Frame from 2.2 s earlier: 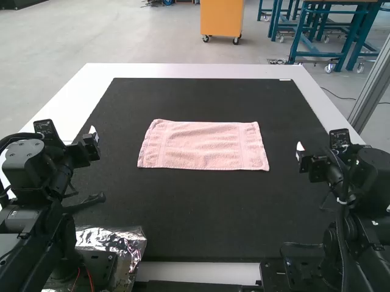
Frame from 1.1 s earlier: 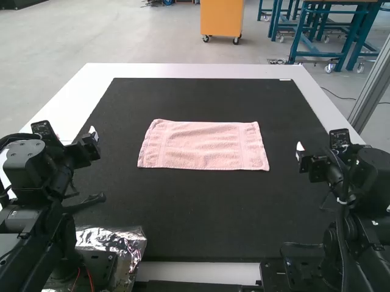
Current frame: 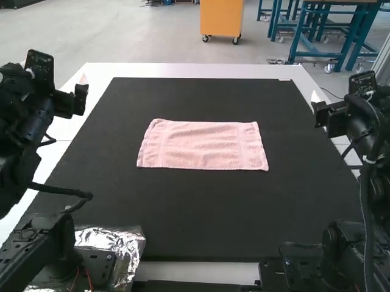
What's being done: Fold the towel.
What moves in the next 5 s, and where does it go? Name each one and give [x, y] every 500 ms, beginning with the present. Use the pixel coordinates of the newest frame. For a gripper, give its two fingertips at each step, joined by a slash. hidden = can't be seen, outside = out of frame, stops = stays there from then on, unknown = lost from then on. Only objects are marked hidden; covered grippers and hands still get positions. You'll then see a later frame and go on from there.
pink towel: [203, 145] [203, 145] [203, 145] [203, 145] [203, 145] [203, 145] [203, 145] [200, 141] [201, 146] [202, 151] [202, 156]
robot's left gripper: [40, 67]/[85, 79] [101, 128]/[128, 129] [126, 123]/[149, 124] [131, 126]/[153, 126] [134, 126]/[155, 128] [134, 130]/[154, 133] [150, 132]/[150, 132] [142, 122]/[142, 122] [140, 126]/[140, 126] [136, 140]/[136, 140] [120, 149]/[144, 151]
robot's right gripper: [317, 91]/[362, 76] [285, 133]/[312, 133] [267, 129]/[291, 128] [256, 131]/[277, 130] [249, 127]/[269, 125] [248, 132]/[268, 129] [257, 132]/[257, 132] [259, 115]/[259, 115] [266, 128]/[266, 128] [269, 143]/[269, 143] [264, 149]/[286, 146]

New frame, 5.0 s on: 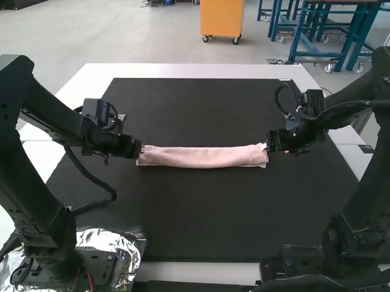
pink towel: [202, 156] [202, 156] [201, 156] [219, 151] [213, 150] [200, 151] [193, 152] stops
robot's left gripper: [120, 149]/[144, 151] [115, 128]/[139, 128] [115, 128]/[140, 127] [115, 118]/[139, 118] [120, 116]/[144, 117] [119, 120]/[143, 121] [110, 125]/[134, 125] [108, 121]/[133, 121] [108, 122]/[133, 121] [106, 119]/[132, 118] [99, 101]/[126, 100]
robot's right gripper: [264, 149]/[286, 146] [254, 149]/[275, 146] [254, 158]/[260, 157] [278, 140]/[278, 140] [241, 138]/[241, 138] [202, 145]/[202, 145] [178, 147]/[181, 146] [173, 115]/[173, 115] [182, 136]/[182, 136] [189, 153]/[189, 153] [193, 87]/[199, 85]

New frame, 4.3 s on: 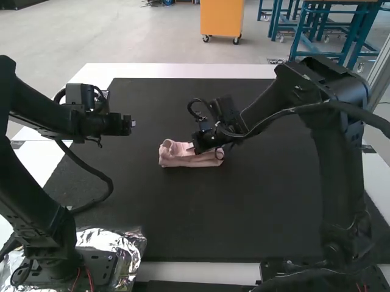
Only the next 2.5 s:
robot's left gripper: [108, 124]/[133, 123] [103, 111]/[129, 110] [81, 69]/[113, 70] [11, 24]/[62, 29] outside/[29, 22] [53, 92]/[93, 97]
robot's right gripper: [186, 144]/[186, 144] [189, 139]/[189, 139] [221, 23]/[246, 21] [317, 24]/[358, 19] outside [322, 100]/[370, 95]

